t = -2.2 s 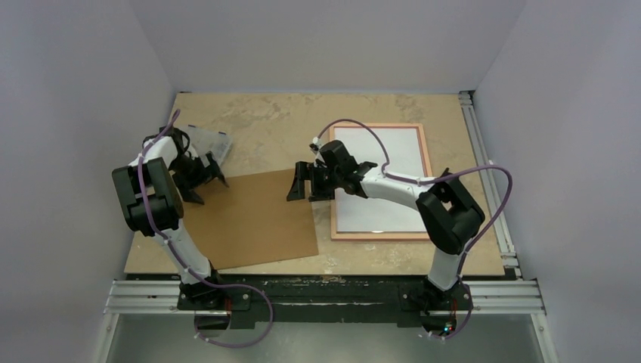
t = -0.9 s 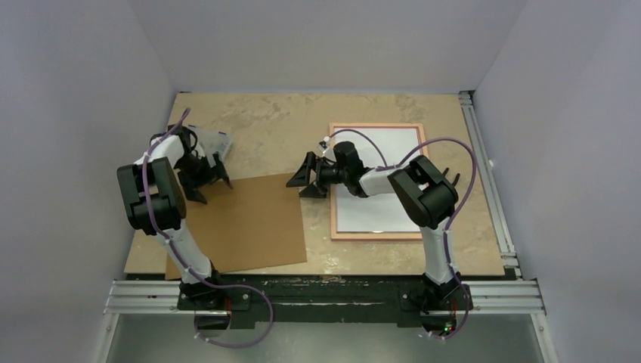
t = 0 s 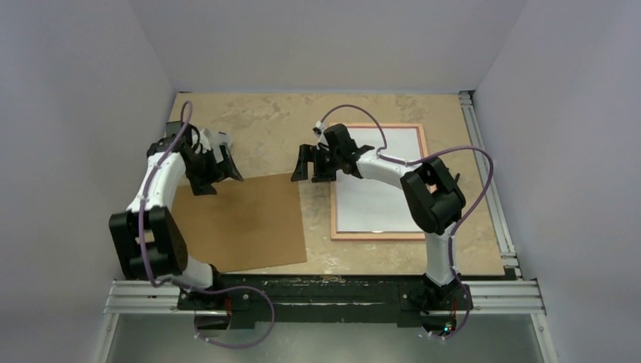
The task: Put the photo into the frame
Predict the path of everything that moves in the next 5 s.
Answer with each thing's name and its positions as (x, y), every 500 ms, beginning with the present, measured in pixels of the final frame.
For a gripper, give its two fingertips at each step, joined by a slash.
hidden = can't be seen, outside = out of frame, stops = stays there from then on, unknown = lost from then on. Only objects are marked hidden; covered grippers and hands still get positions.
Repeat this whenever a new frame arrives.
brown backing board: (236, 224) (236, 224) (236, 224) (236, 225) (238, 223) (246, 217) (256, 211) stops
robot's left gripper: (218, 192)/(243, 179) (258, 233)/(275, 228) (279, 263)/(284, 263) (282, 269)/(284, 269) (281, 269)/(282, 269) (282, 268)/(284, 268) (293, 262)/(295, 262) (297, 254)/(298, 254) stops
robot's right gripper: (293, 179)/(312, 180) (287, 173)/(307, 172) (269, 166)/(288, 163) (265, 176)/(279, 173) (269, 179)/(282, 176) (292, 177)/(304, 177) (303, 171)/(315, 172) (299, 171)/(309, 173) (305, 169)/(320, 169) (300, 153)/(316, 152) (301, 169)/(315, 167)

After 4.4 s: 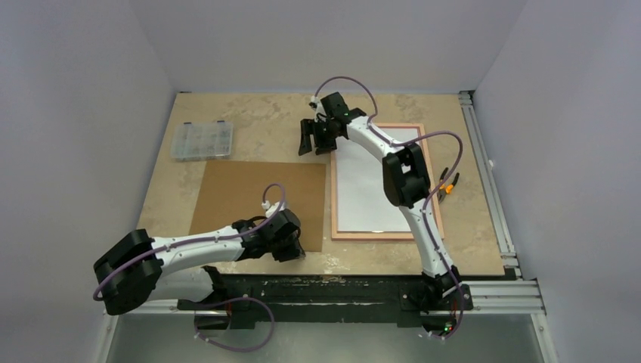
brown backing board: (258, 205) (257, 209) (258, 213) (269, 211) (282, 206) (298, 198) (298, 195) (299, 194) (297, 194) (310, 179) (322, 165)
robot's left gripper: (298, 256)/(303, 255) (298, 255)/(303, 253) (299, 262)/(304, 260) (300, 267)/(305, 266) (299, 273)/(305, 272) (309, 260)/(315, 260) (314, 258)/(319, 258) (317, 257)/(323, 257) (320, 257)/(326, 257) (317, 258)/(327, 258) (312, 240)/(334, 241)
robot's right gripper: (301, 154)/(316, 153) (302, 167)/(316, 165) (300, 174)/(311, 172) (308, 173)/(319, 169) (335, 186)/(350, 183) (358, 184)/(381, 184) (362, 212)/(379, 219) (351, 200)/(359, 209) (348, 197)/(349, 200) (348, 191)/(348, 192) (358, 168)/(359, 168)

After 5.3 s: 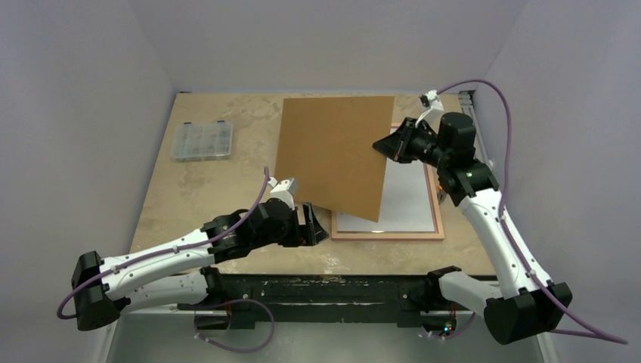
brown backing board: (334, 154) (370, 147) (407, 139) (391, 149) (370, 162) (364, 173) (361, 182) (357, 189) (356, 203) (358, 214) (356, 213)
wooden picture frame with white photo: (383, 180) (383, 180) (383, 180) (383, 180) (383, 180) (386, 176) (395, 163) stops
orange and black pliers: (447, 185) (447, 185) (447, 185) (447, 185) (447, 185) (449, 184) (457, 181) stops
robot's left gripper: (305, 235)/(327, 235) (302, 240)/(324, 239) (301, 241)/(323, 240) (301, 236)/(322, 231) (293, 224)/(309, 210) (296, 211)/(300, 192) (289, 207)/(288, 187) (296, 198)/(292, 177) (301, 211)/(307, 193) (289, 231)/(310, 219) (296, 233)/(318, 223)
robot's right gripper: (376, 143)/(377, 143) (418, 118)/(420, 118) (433, 109)/(435, 109) (400, 111)/(401, 110) (364, 141)/(366, 137) (348, 171)/(350, 162) (338, 190)/(340, 179) (333, 214)/(336, 202) (330, 208)/(336, 199) (371, 198)/(388, 202) (398, 214)/(412, 228)

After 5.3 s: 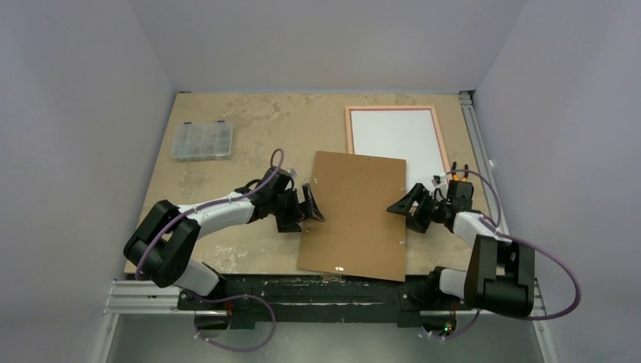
brown backing board: (356, 213) (353, 206) (352, 205) (357, 191) (389, 168) (432, 144) (428, 150) (419, 154) (410, 155) (395, 157) (382, 159)
wooden picture frame with white photo: (398, 158) (398, 158) (398, 158) (398, 158) (398, 158) (398, 158) (398, 158) (398, 158) (389, 165) (367, 181) (354, 194)
robot's left gripper: (301, 229)/(323, 219) (302, 228)/(324, 218) (303, 228)/(324, 219) (295, 225)/(318, 217) (294, 217)/(318, 209) (328, 197)/(353, 192) (341, 198)/(360, 196) (348, 197)/(354, 196) (334, 200)/(338, 199) (311, 221)/(316, 220) (298, 238)/(303, 237)
robot's right gripper: (388, 209)/(398, 221) (385, 201)/(389, 206) (380, 210)/(381, 212) (380, 206)/(380, 206) (407, 153)/(408, 153) (441, 156)/(443, 156) (439, 162)/(440, 162) (432, 166)/(433, 167) (425, 167)/(426, 167) (414, 168)/(415, 169) (405, 170)/(406, 170)

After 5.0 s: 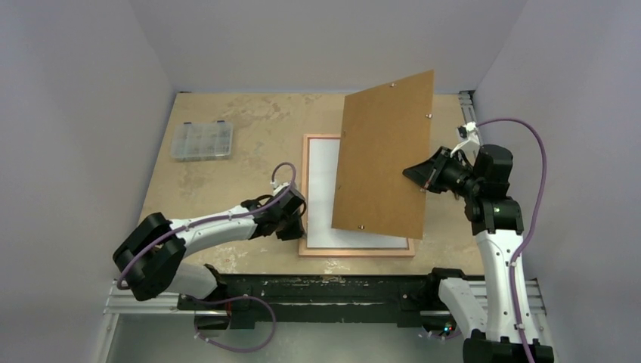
brown backing board: (383, 158) (378, 160) (374, 164) (372, 168) (373, 170) (373, 171) (373, 172) (369, 167) (367, 164) (367, 167) (366, 173)
robot's left gripper: (299, 237)/(303, 237) (279, 225)/(307, 221) (284, 213)/(312, 209) (287, 166)/(306, 164) (306, 156)/(322, 152) (333, 169)/(352, 161) (291, 196)/(317, 188) (282, 214)/(303, 212) (294, 223)/(302, 223) (300, 227)/(306, 227) (288, 236)/(313, 236)
robot's right gripper: (405, 170)/(406, 170) (401, 173)/(401, 173) (397, 174)/(398, 174) (398, 178)/(398, 179) (398, 179)/(399, 179) (399, 179)/(399, 180) (398, 180)/(399, 181) (395, 176)/(396, 176) (395, 172)/(395, 172) (394, 175)/(394, 176) (393, 179)/(393, 179)

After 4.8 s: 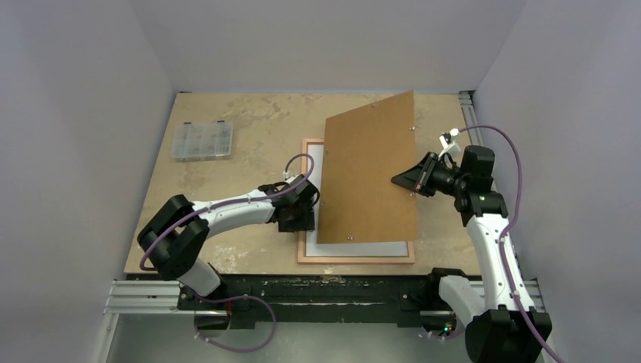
brown backing board: (367, 172) (366, 175) (361, 181) (360, 185) (359, 188) (357, 189) (356, 190) (354, 190) (354, 192) stops
robot's left gripper: (294, 230)/(311, 230) (283, 231)/(306, 225) (286, 234)/(298, 231) stops
robot's right gripper: (393, 178)/(394, 179) (392, 180)/(392, 181) (388, 185)/(388, 185) (386, 188)/(387, 189) (385, 189)/(385, 190) (382, 191)/(383, 191) (382, 191)/(383, 192) (381, 193)/(382, 193) (380, 196)/(382, 198) (377, 201)/(389, 208) (374, 204)/(389, 210)

